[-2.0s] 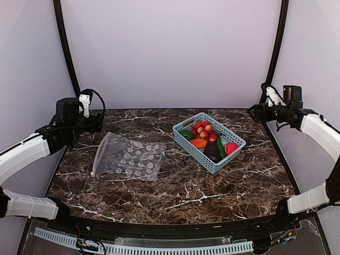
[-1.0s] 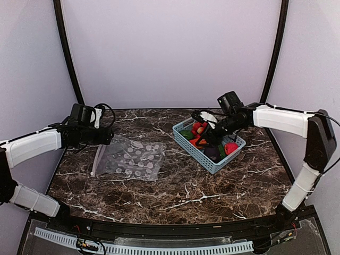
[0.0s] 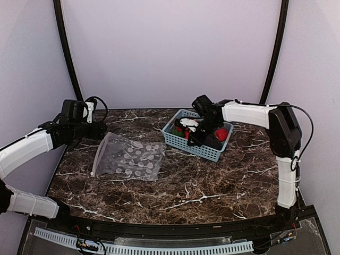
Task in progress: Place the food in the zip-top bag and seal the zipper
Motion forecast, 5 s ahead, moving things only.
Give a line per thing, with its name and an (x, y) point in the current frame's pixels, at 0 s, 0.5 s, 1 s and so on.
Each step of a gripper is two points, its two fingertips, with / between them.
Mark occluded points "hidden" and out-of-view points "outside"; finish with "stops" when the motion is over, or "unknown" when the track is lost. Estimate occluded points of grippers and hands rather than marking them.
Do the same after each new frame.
light blue plastic basket: (198, 135) (190, 133) stops
clear dotted zip-top bag: (129, 158) (129, 158) (129, 158) (129, 158) (128, 149) (110, 119) (121, 136) (129, 130) (132, 128) (134, 130) (134, 133)
bunch of red lychees: (188, 126) (181, 125) stops
robot's left gripper: (90, 125)/(106, 128) (88, 136)/(105, 135) (95, 147)/(109, 143) (101, 149)/(110, 146) (103, 132)/(103, 132) (114, 113)/(114, 113) (133, 130)/(133, 130) (142, 125)/(142, 125) (145, 124)/(145, 124) (146, 126)/(153, 126) (129, 121)/(139, 122)
robot's right gripper: (188, 145)/(189, 144) (184, 143)/(184, 142) (186, 125)/(189, 114) (203, 125)/(206, 115) (207, 126)/(211, 116) (199, 113)/(201, 107) (176, 114)/(178, 116) (158, 113)/(160, 116) (145, 119)/(148, 121) (146, 118)/(147, 119) (147, 123)/(147, 123)

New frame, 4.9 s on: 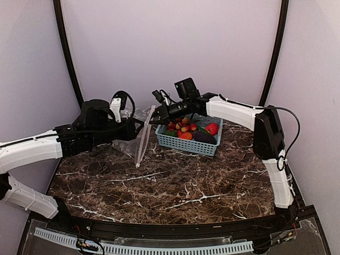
clear dotted zip-top bag: (134, 133) (136, 133) (135, 132) (132, 132) (130, 134) (126, 134) (124, 133) (125, 134) (126, 136) stops
robot's left gripper: (133, 123)/(143, 124) (136, 129)/(148, 132) (134, 129)/(143, 132) (138, 131)/(141, 132) (130, 121)/(130, 121) (128, 125)/(128, 125) (127, 126)/(127, 126) (130, 128)/(130, 128) (131, 130)/(131, 130) stops
robot's right gripper: (147, 122)/(147, 122) (148, 121)/(149, 121) (149, 118)/(149, 119) (149, 120)/(149, 120) (157, 127)/(157, 127) (173, 104)/(175, 105) (201, 104)/(203, 103) (197, 117)/(200, 115) (196, 122)/(198, 118) (189, 127)/(189, 121) (188, 124)/(188, 124)

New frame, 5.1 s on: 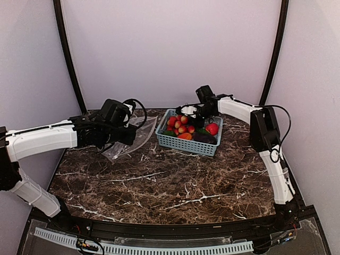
clear dotted zip-top bag: (128, 138) (129, 137) (129, 138) (132, 139) (134, 134) (127, 135) (118, 133) (111, 130) (107, 130) (104, 130) (105, 132)
bunch of red lychees: (180, 125) (181, 103) (180, 112) (177, 111) (181, 135) (185, 153) (170, 169) (156, 177) (152, 181) (152, 181) (154, 178)
robot's left gripper: (132, 131)/(133, 131) (134, 130)/(134, 130) (137, 131)/(137, 132) (144, 133)/(144, 133) (148, 123)/(148, 123) (139, 128)/(139, 128) (122, 121)/(122, 121) (118, 121)/(118, 121) (107, 122)/(107, 122) (102, 123)/(102, 123) (102, 125)/(102, 125)
robot's right gripper: (189, 123)/(189, 123) (193, 101)/(193, 101) (193, 110)/(193, 110) (193, 107)/(193, 107) (181, 118)/(181, 118) (185, 133)/(185, 133) (169, 153)/(170, 152) (183, 153)/(183, 148) (148, 167)/(148, 159) (144, 180)/(144, 171) (141, 180)/(141, 177)

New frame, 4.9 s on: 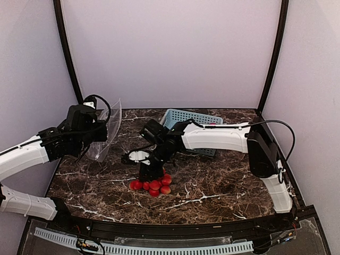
clear dotted zip-top bag: (104, 132) (109, 135) (123, 137) (131, 136) (136, 132) (132, 125) (135, 130) (134, 132) (135, 131) (125, 120) (132, 117)
bunch of red lychees: (152, 181) (162, 167) (172, 126) (157, 111) (153, 119) (159, 131) (161, 138) (158, 147) (160, 150) (164, 144) (166, 144)
robot's left gripper: (102, 125)/(102, 125) (108, 128)/(108, 128) (129, 132)/(130, 132) (142, 117)/(142, 117) (141, 108)/(141, 108) (141, 113)/(141, 113) (147, 119)/(147, 119) (149, 119)/(149, 119) (154, 123)/(155, 123) (162, 136)/(162, 136) (164, 134)/(164, 134)
robot's right gripper: (141, 181)/(141, 176) (153, 160)/(153, 159) (168, 107)/(168, 106) (156, 89)/(156, 89) (153, 107)/(153, 107) (157, 115)/(157, 115) (157, 122)/(158, 122) (152, 131)/(152, 131) (156, 134)/(156, 134) (157, 128)/(157, 129) (163, 124)/(164, 125)

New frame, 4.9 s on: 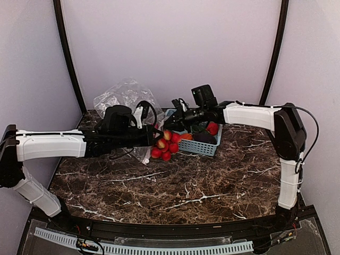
clear dotted zip-top bag: (130, 117) (139, 128) (143, 158) (143, 161) (140, 161) (138, 159) (138, 160) (139, 162) (138, 162) (137, 163) (136, 165)
bunch of red lychees: (165, 145) (173, 151) (179, 167) (178, 168) (176, 167) (175, 165) (177, 165) (177, 164) (176, 164) (173, 164) (172, 164)
robot's left gripper: (163, 135)/(163, 135) (168, 148)/(168, 148) (167, 149)/(167, 149) (166, 150)/(166, 150) (166, 153)/(166, 153) (166, 155)/(166, 155) (165, 155)/(166, 155) (165, 155)/(165, 155) (166, 156)/(166, 156) (168, 158)/(168, 158) (168, 155)/(168, 155)
robot's right gripper: (163, 126)/(163, 127) (171, 139)/(174, 141) (180, 124)/(184, 126) (187, 161)/(191, 156) (181, 173)/(186, 167) (179, 171)/(181, 169) (185, 165)/(190, 158) (187, 173)/(194, 166) (186, 171)/(192, 164) (181, 167)/(182, 166) (168, 161)/(169, 160)

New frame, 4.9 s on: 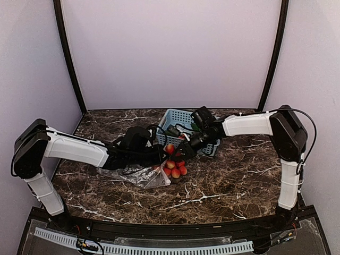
clear dotted zip-top bag: (136, 165) (136, 165) (136, 165) (136, 163) (135, 158) (133, 154) (132, 158) (127, 163) (124, 160) (125, 158) (127, 155)
bunch of red lychees: (172, 163) (172, 166) (171, 169) (166, 169) (166, 160) (161, 165) (163, 166) (161, 170) (158, 174) (158, 164) (153, 163)
robot's left gripper: (168, 156)/(169, 156) (164, 155)/(164, 155) (165, 156)/(165, 156) (166, 157)/(167, 157) (167, 146)/(167, 146) (159, 140)/(160, 140) (160, 146)/(160, 146) (155, 157)/(155, 157) (156, 159)/(156, 159) (155, 151)/(155, 151) (157, 141)/(158, 141)
robot's right gripper: (171, 159)/(172, 158) (180, 163)/(181, 159) (179, 169)/(184, 161) (171, 170)/(173, 169) (164, 156)/(165, 157) (172, 135)/(174, 131) (182, 163)/(186, 157) (167, 177)/(175, 165) (163, 174)/(165, 172) (155, 163)/(157, 162) (153, 159)/(154, 158)

